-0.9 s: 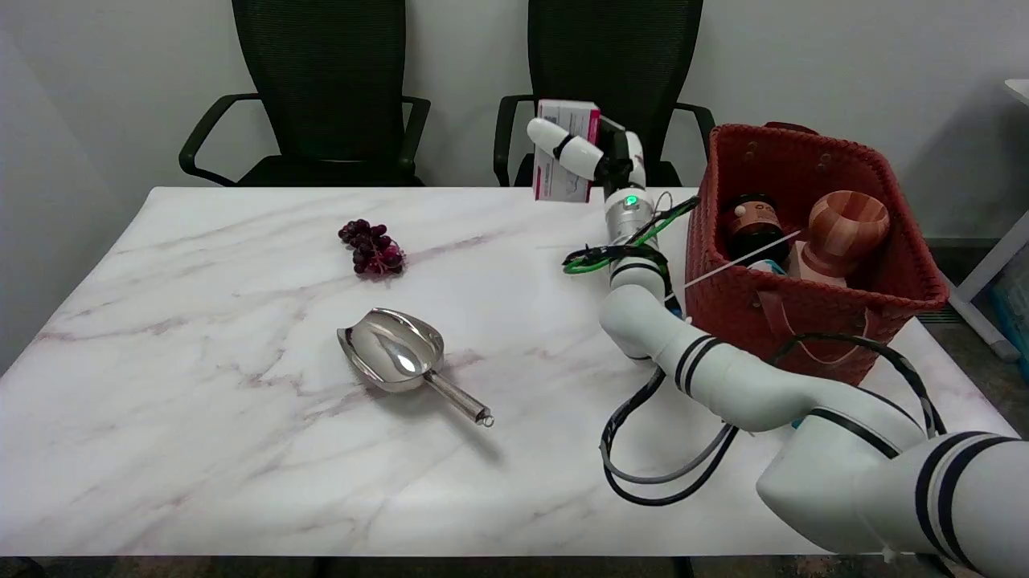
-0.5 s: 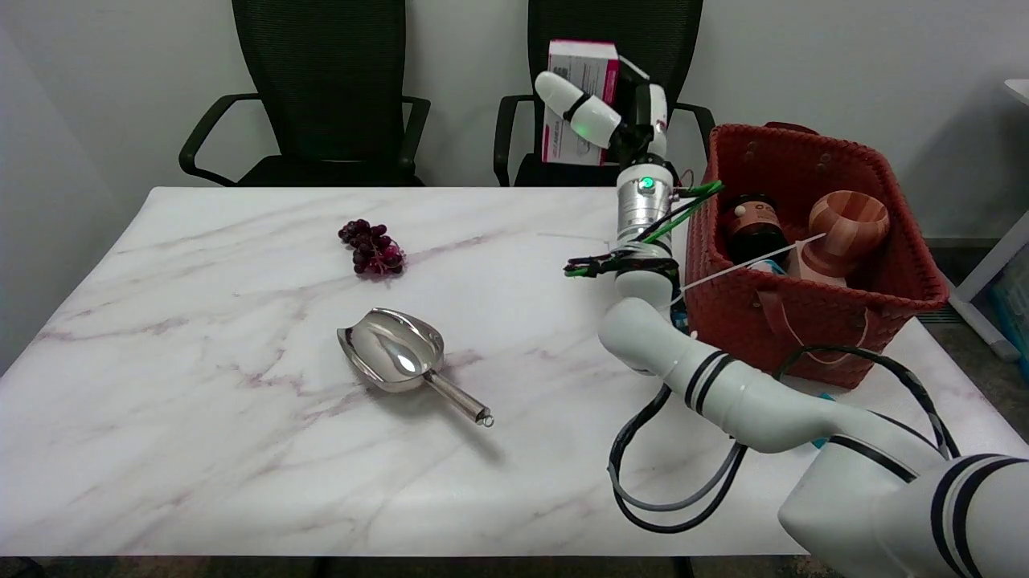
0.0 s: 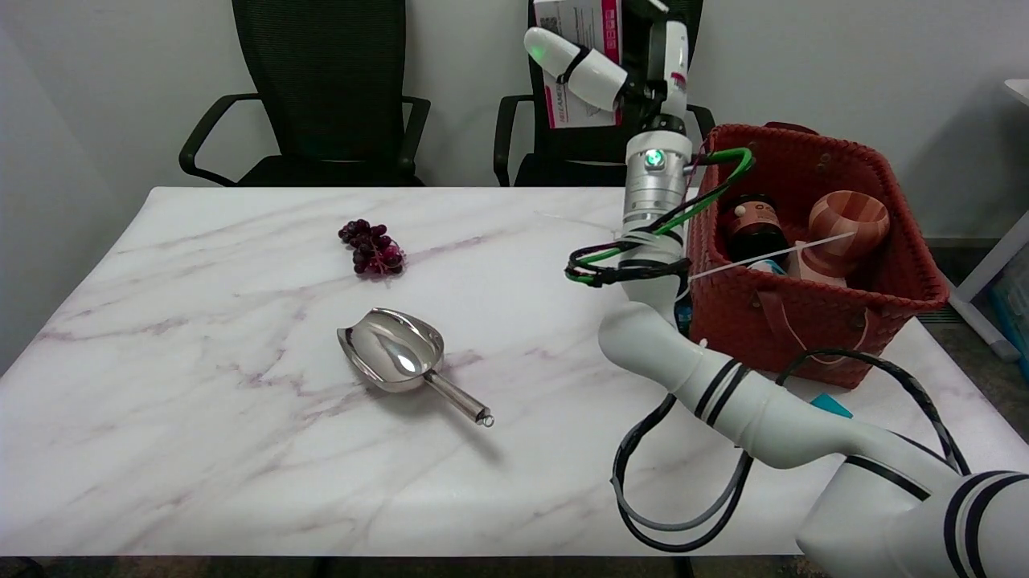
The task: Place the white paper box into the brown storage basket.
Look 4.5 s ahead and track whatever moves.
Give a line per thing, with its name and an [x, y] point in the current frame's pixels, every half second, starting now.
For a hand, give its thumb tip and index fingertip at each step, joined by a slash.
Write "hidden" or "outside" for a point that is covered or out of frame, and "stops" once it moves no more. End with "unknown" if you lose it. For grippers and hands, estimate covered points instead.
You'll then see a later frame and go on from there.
white and pink paper box: [579, 58] [605, 16] [678, 22] [751, 28] [784, 58] [791, 103] [798, 148] [788, 198] [777, 240] [772, 258]
white five-fingered robot hand: [534, 39]/[587, 8] [545, 0]/[611, 0] [617, 1]/[686, 0] [688, 3]/[761, 0] [724, 35]/[798, 28] [735, 87]/[808, 73] [745, 139]/[819, 119] [749, 165]/[833, 134] [745, 162]/[847, 120] [738, 140]/[857, 93]

